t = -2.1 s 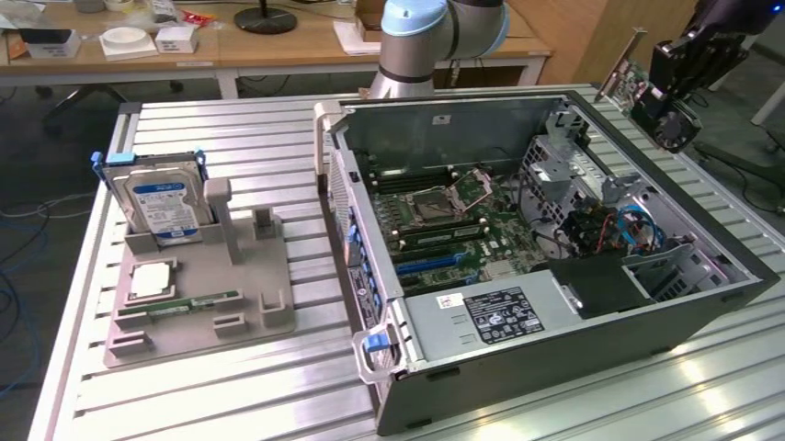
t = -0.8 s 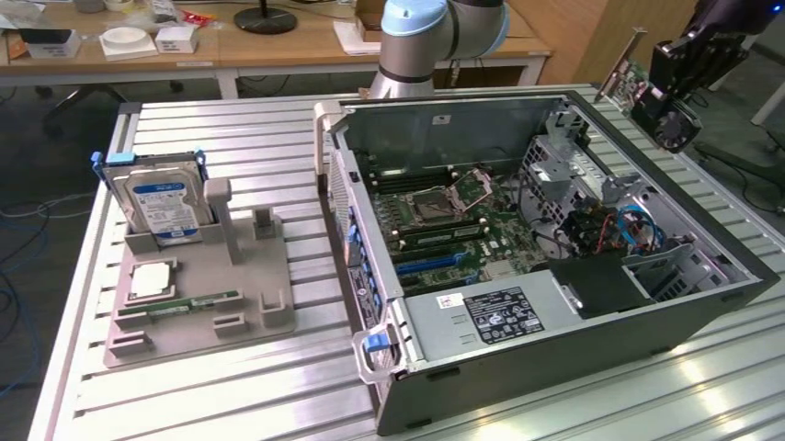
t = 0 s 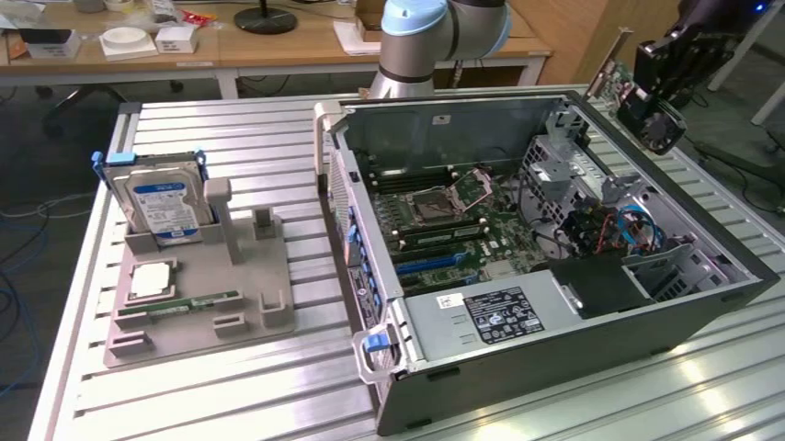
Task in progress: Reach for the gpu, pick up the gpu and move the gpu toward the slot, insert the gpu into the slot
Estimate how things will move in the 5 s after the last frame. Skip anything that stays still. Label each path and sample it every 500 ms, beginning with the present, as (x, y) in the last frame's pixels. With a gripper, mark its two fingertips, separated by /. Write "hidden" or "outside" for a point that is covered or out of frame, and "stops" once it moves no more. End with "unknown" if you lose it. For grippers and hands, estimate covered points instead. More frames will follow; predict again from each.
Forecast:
graphics card: (635, 104) (635, 104) (631, 104) (623, 105) (616, 106) (608, 107) (601, 108) (593, 109) (584, 110) (574, 111) (564, 112)
gripper: (647, 115)/(637, 116) (646, 116)/(637, 116) (643, 116)/(634, 116) (635, 116)/(625, 117) (626, 117)/(616, 118) (617, 118)/(607, 119) (609, 119)/(599, 120) (601, 120)/(591, 120) (592, 121)/(581, 122) (582, 122)/(572, 123) (572, 123)/(561, 124)

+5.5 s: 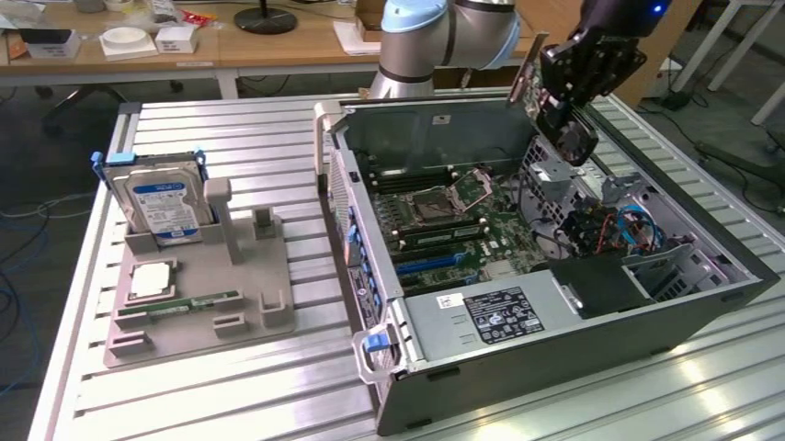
graphics card: (554, 113) (543, 114) (539, 114) (538, 114) (536, 114) (533, 115) (532, 115) stops
gripper: (561, 125)/(550, 126) (551, 126)/(540, 127) (548, 126)/(537, 127) (548, 126)/(536, 127) (543, 127)/(532, 128) stops

